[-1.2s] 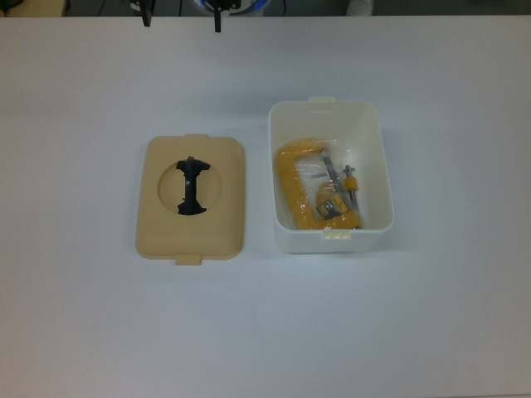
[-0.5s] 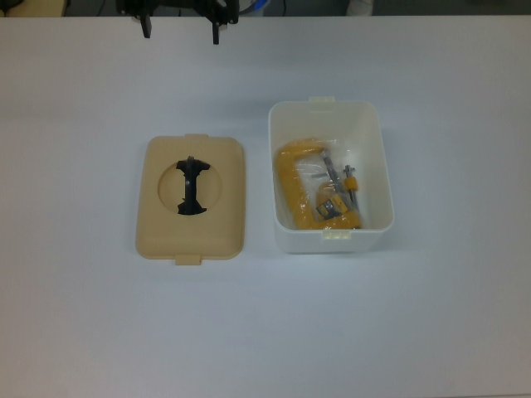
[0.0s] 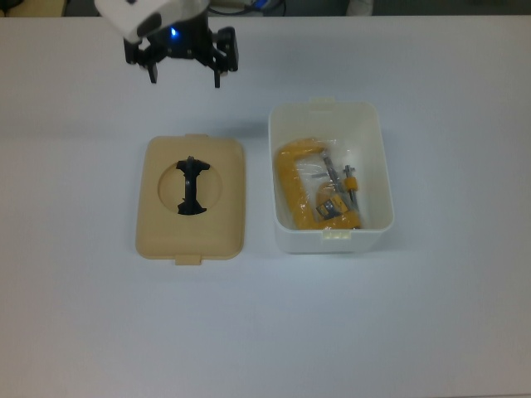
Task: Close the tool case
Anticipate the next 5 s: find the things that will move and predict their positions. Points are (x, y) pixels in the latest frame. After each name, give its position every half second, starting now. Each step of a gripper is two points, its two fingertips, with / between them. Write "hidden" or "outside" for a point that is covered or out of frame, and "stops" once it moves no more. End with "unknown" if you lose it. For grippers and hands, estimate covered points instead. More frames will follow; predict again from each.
tan lid with black handle: (191, 197) (191, 197) (191, 197) (191, 197) (190, 197) (185, 199) (160, 180) (166, 148) (194, 122) (260, 130) (308, 142)
gripper: (158, 82)/(216, 86) (165, 128)/(218, 129) (160, 150)/(211, 151) (170, 164)/(196, 164) (178, 170)/(191, 170) (181, 171)/(187, 171) (163, 154)/(169, 154) (122, 81)/(129, 81) (191, 75)/(198, 75) (263, 86)/(270, 87) (311, 103)/(318, 104)

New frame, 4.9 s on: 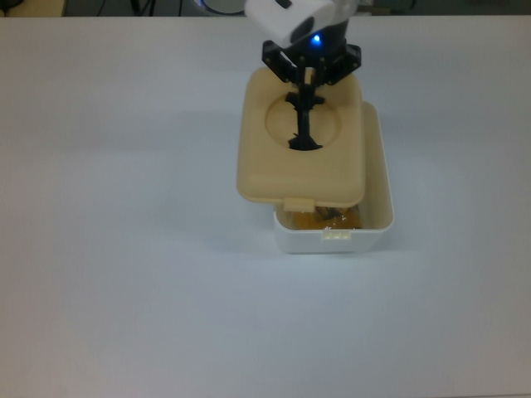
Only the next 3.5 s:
tan lid with black handle: (302, 137) (329, 161) (330, 161) (327, 159) stops
gripper: (301, 96)/(307, 97) (329, 124)/(336, 124) (331, 124)/(338, 124) (326, 125)/(333, 125) (331, 117)/(337, 117) (331, 117)/(337, 117) (327, 126)/(342, 126) (307, 121)/(355, 122)

